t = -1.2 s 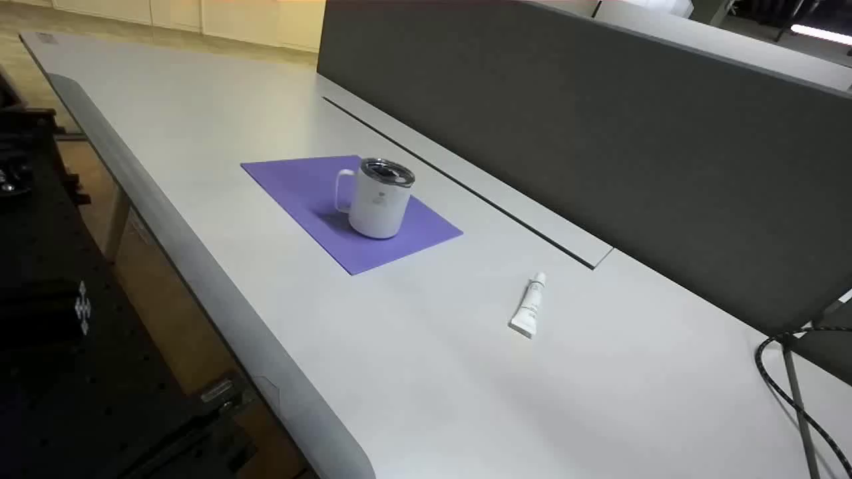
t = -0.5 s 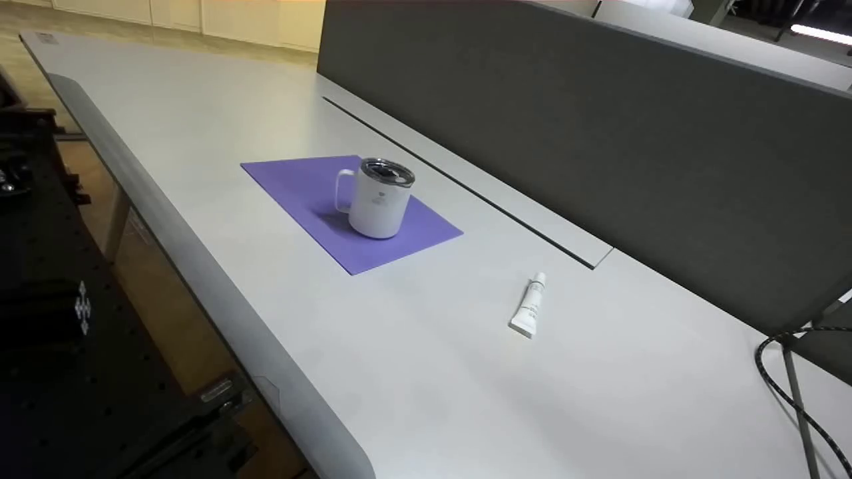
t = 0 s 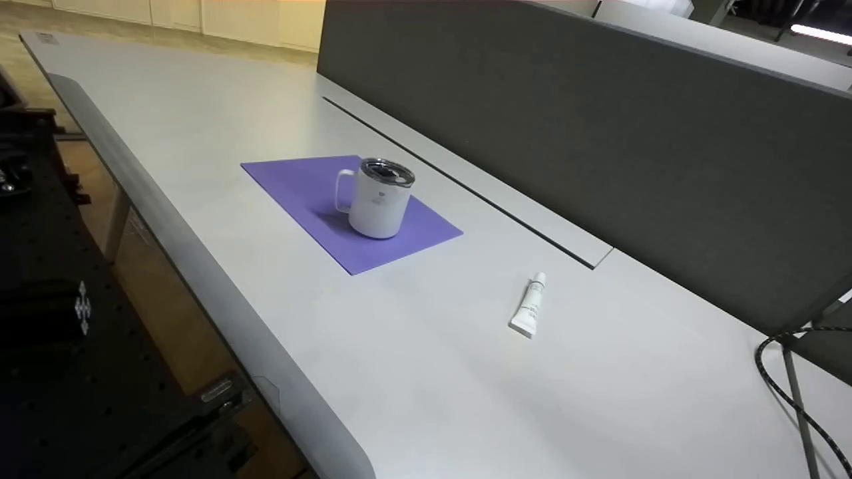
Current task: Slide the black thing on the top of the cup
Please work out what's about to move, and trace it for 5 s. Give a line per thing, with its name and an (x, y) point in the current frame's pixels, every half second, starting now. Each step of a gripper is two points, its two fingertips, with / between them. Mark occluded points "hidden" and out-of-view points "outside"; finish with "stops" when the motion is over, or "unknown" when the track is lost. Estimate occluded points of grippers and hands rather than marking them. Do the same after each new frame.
robot gripper: outside outside outside (494, 36)/(502, 37) (488, 35)/(496, 37) (476, 53)/(484, 54) (445, 93)/(453, 94) (425, 117)/(433, 118) (406, 141)/(414, 142) (393, 157)/(400, 159) (387, 168)/(395, 170)

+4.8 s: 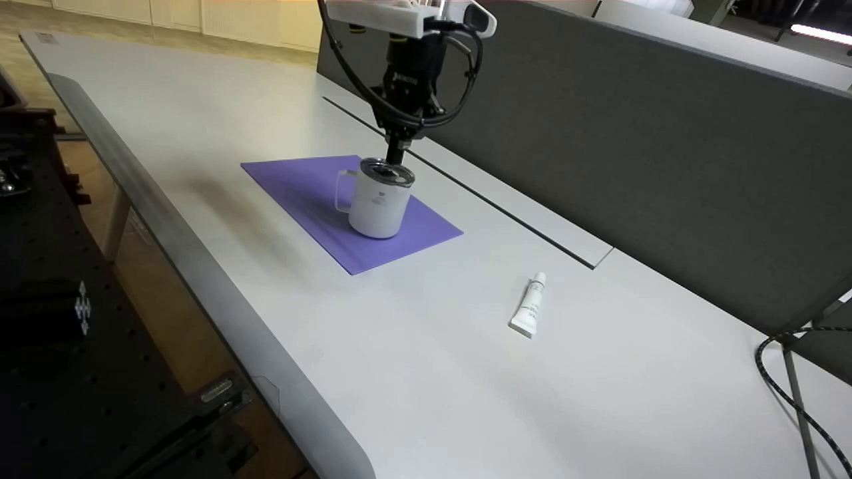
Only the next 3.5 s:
robot gripper: (389, 165)/(397, 166) (384, 174)/(392, 175) (383, 174)/(391, 175) (378, 172)/(386, 173) (382, 169)/(390, 171) (409, 147)/(418, 149) (415, 120)/(439, 128) (410, 106)/(451, 122)

